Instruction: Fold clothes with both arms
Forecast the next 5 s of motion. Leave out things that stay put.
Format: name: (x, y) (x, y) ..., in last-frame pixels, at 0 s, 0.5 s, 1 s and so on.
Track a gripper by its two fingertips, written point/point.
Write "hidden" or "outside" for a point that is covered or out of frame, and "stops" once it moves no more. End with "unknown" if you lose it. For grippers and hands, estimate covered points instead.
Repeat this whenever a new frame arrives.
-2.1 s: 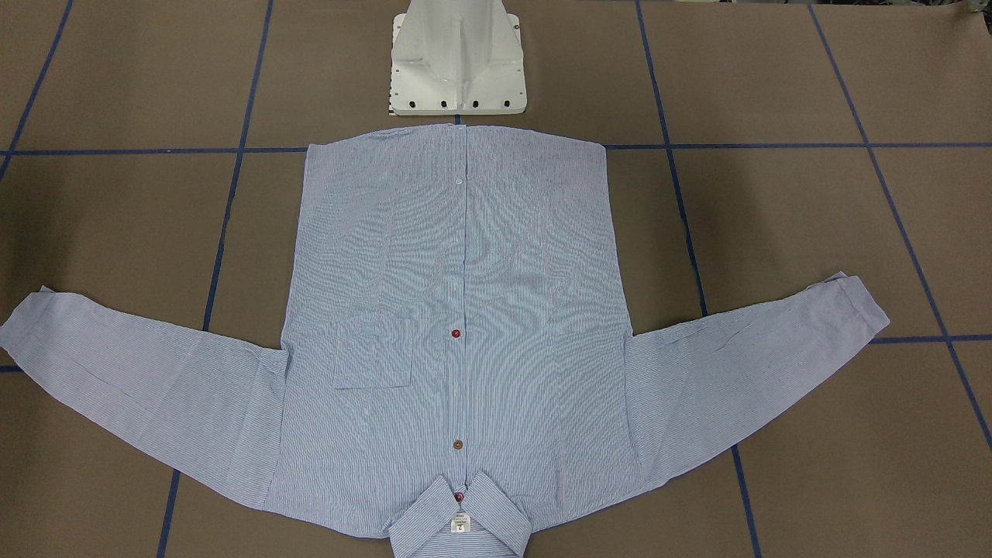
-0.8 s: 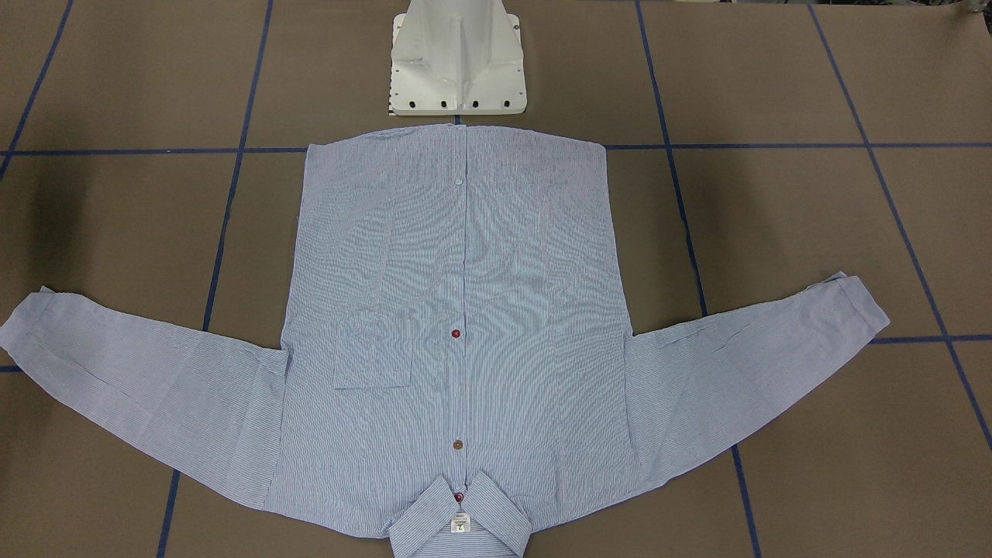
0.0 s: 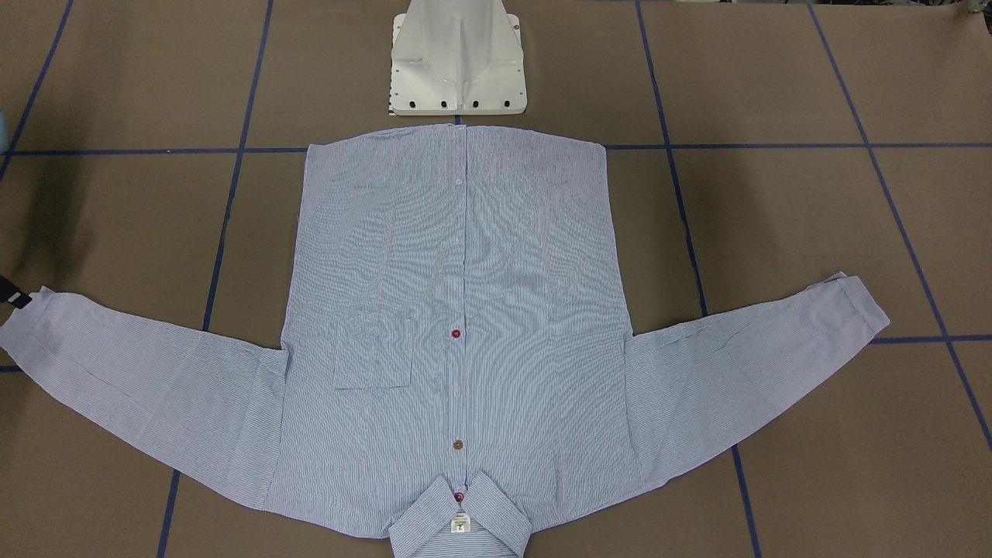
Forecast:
light blue striped shirt: (459, 347) (459, 347) (459, 347) (459, 347) (460, 347) (467, 347) (475, 346) (482, 344) (489, 342) stops
robot's left gripper: outside outside outside outside outside outside outside outside/(990, 244) outside/(989, 243) outside/(984, 244) outside/(973, 245)
robot's right gripper: (25, 303)/outside (48, 306)/(21, 286) (52, 304)/(26, 284) (47, 300)/(36, 291) (48, 296)/(47, 296) (121, 317)/(121, 316) (288, 344)/(288, 344) (460, 360)/(459, 360) (531, 361)/(530, 361) (556, 347)/(556, 347) (584, 340)/(575, 339)

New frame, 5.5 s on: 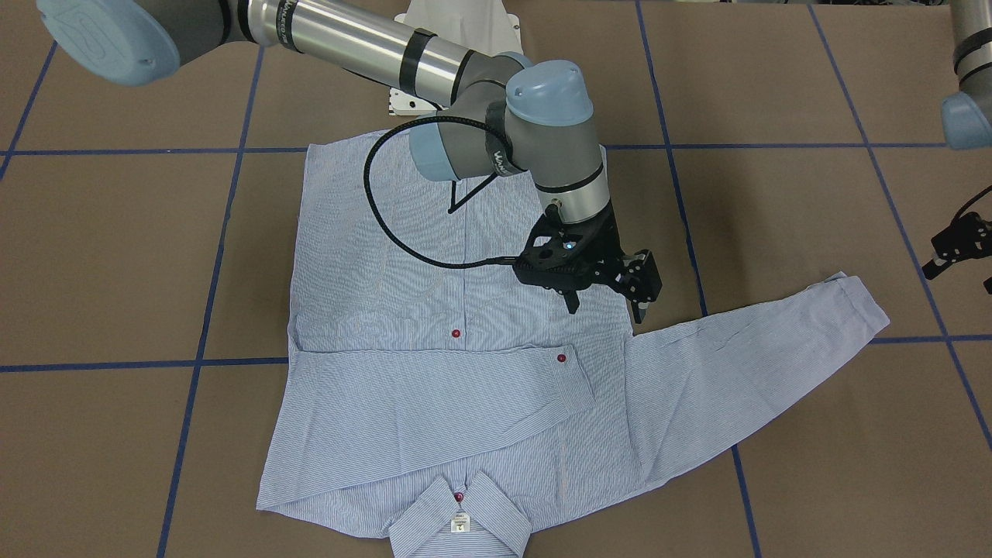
light blue striped shirt: (491, 341) (491, 341) (491, 341) (491, 341) (491, 341) (490, 341) (477, 338) (467, 336) stops
robot's left gripper: (985, 289)/(927, 275) (927, 299)/(886, 296) (881, 287)/(854, 288) (860, 277)/(839, 278) (845, 275)/(844, 275) (795, 295)/(795, 295) (670, 335)/(670, 335) (508, 345)/(508, 345) (424, 343)/(424, 343) (393, 327)/(393, 327) (372, 322)/(372, 322)
robot's right gripper: (636, 323)/(579, 315) (555, 335)/(499, 322) (506, 336)/(452, 324) (505, 336)/(451, 324) (503, 334)/(449, 323) (442, 345)/(391, 331) (354, 342)/(303, 330) (321, 334)/(270, 324) (300, 326)/(250, 315) (294, 324)/(244, 313) (255, 310)/(205, 300)

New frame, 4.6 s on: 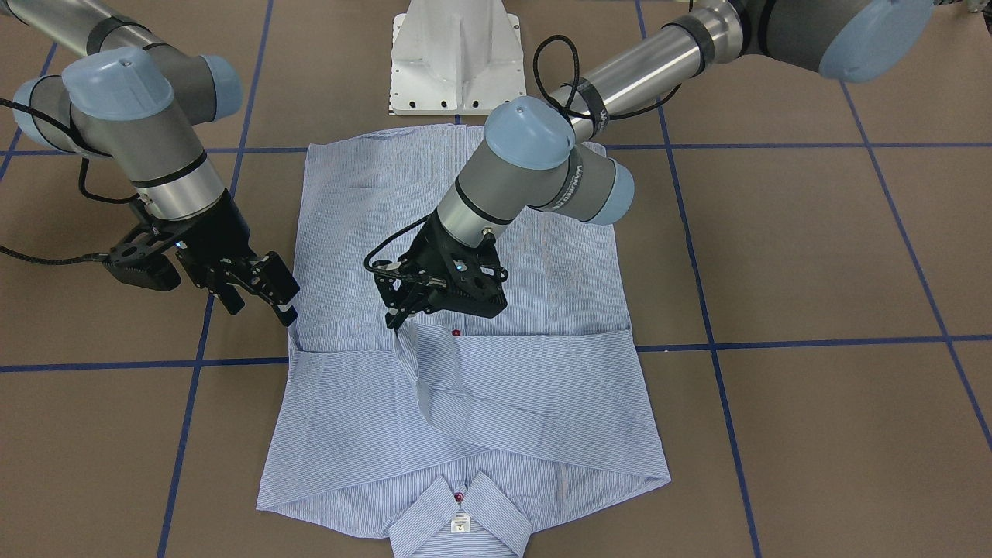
robot's left gripper: (390, 325)/(389, 325) (371, 322)/(369, 322) (398, 303)/(346, 292) (486, 280)/(435, 265) (541, 265)/(495, 252) (548, 263)/(502, 251) (547, 262)/(501, 249) (547, 261)/(501, 249) (549, 262)/(504, 250) (555, 241)/(514, 237) (560, 174)/(517, 177)
robot's right gripper: (290, 323)/(241, 312) (249, 309)/(200, 298) (243, 289)/(197, 277) (320, 217)/(283, 203) (331, 168)/(299, 154) (323, 158)/(294, 142) (327, 153)/(301, 137) (326, 154)/(304, 141) (324, 155)/(305, 144) (318, 151)/(315, 148) (316, 150)/(316, 149)

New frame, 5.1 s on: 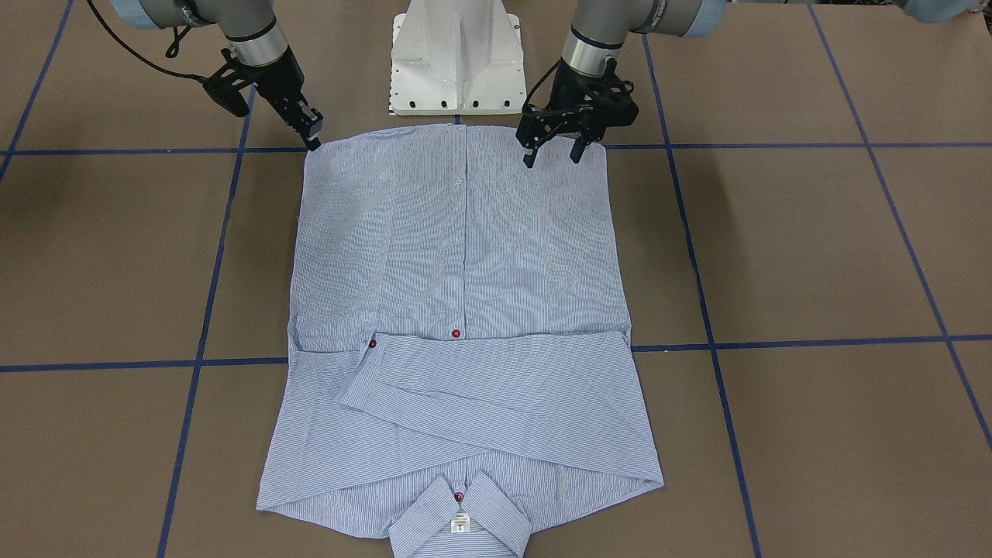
robot's left gripper: (575, 163)/(532, 167) (621, 154)/(584, 161) (623, 153)/(592, 160) (617, 152)/(590, 159) (615, 151)/(590, 158) (611, 150)/(589, 156) (604, 152)/(595, 154) (595, 146)/(594, 146) (582, 111)/(581, 111) (597, 123)/(597, 123) (648, 140)/(648, 140)
robot's right gripper: (316, 149)/(315, 149) (315, 149)/(315, 149) (315, 149)/(315, 149) (315, 150)/(314, 150) (315, 151)/(315, 150) (315, 151)/(315, 150) (315, 151)/(315, 150) (315, 150)/(315, 150) (309, 137)/(308, 137) (281, 154)/(281, 154) (234, 187)/(234, 187)

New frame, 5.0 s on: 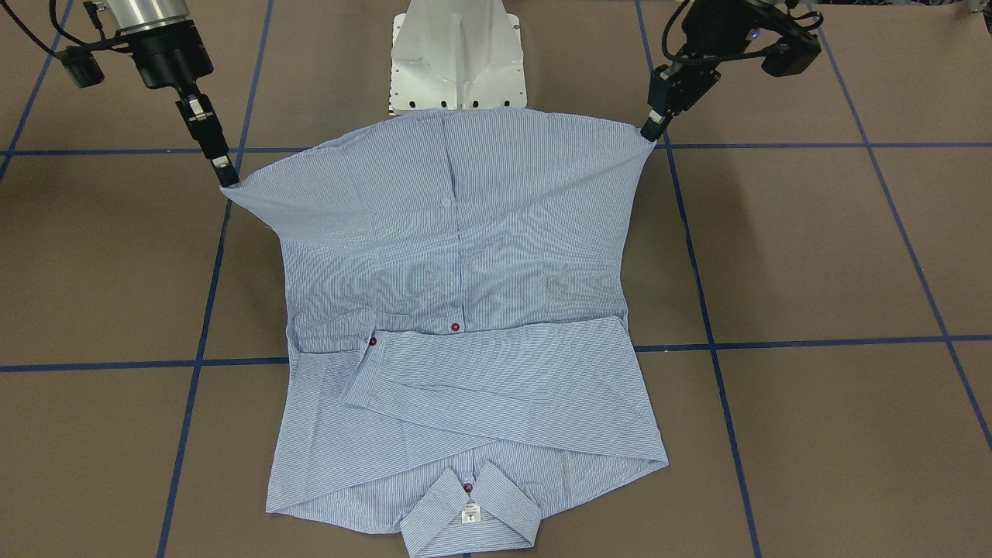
light blue striped shirt: (456, 322) (460, 359) (463, 386) (463, 396) (463, 405) stops
robot's left gripper: (647, 140)/(647, 140) (662, 189)/(661, 190) (666, 296)/(666, 296) (661, 380)/(661, 380) (663, 437)/(663, 438) (676, 441)/(667, 452) (689, 439)/(672, 457) (708, 422)/(691, 437) (713, 415)/(695, 429) stops
robot's right gripper: (234, 186)/(234, 186) (251, 242)/(251, 242) (269, 316)/(269, 316) (263, 398)/(262, 398) (286, 443)/(285, 442) (310, 470)/(307, 466) (288, 510)/(259, 472) (301, 422)/(271, 391) (304, 305)/(278, 283) (319, 309)/(296, 286) (318, 324)/(304, 305)

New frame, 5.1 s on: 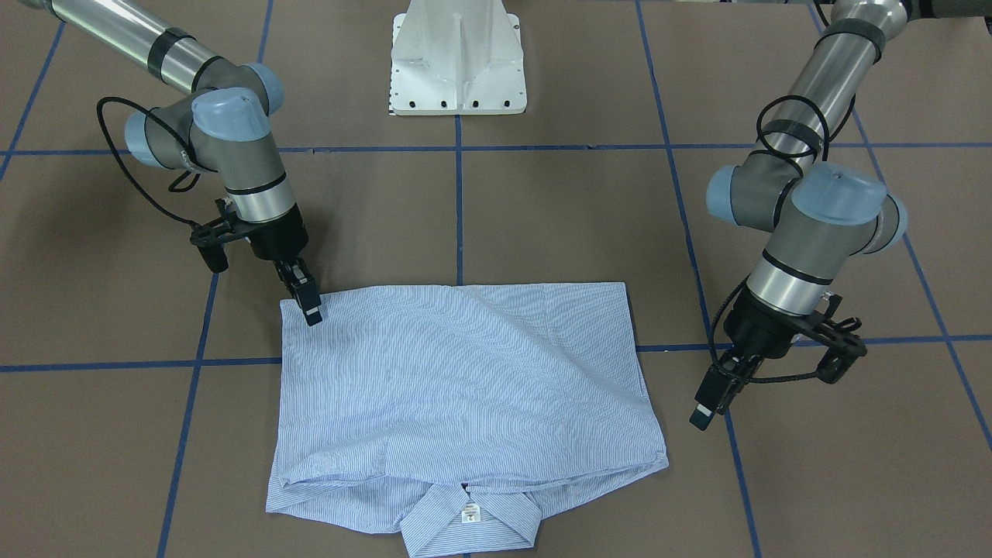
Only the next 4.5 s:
light blue striped shirt: (463, 405) (446, 351) (429, 296) (418, 261) (413, 244) (408, 228) stops
robot's left gripper: (715, 413)/(697, 427) (706, 409)/(689, 422) (618, 323)/(600, 331) (604, 265)/(586, 272) (604, 263)/(585, 271) (581, 233)/(561, 242) (589, 221)/(568, 232) (581, 221)/(562, 231) (566, 229)/(558, 233) (568, 242)/(567, 242)
robot's right gripper: (316, 324)/(305, 309) (298, 288)/(298, 288) (342, 164)/(342, 164) (366, 102)/(365, 101) (363, 88)/(358, 86) (367, 102)/(342, 90) (360, 123)/(330, 108) (343, 148)/(315, 131) (339, 152)/(312, 135) (336, 156)/(309, 138)

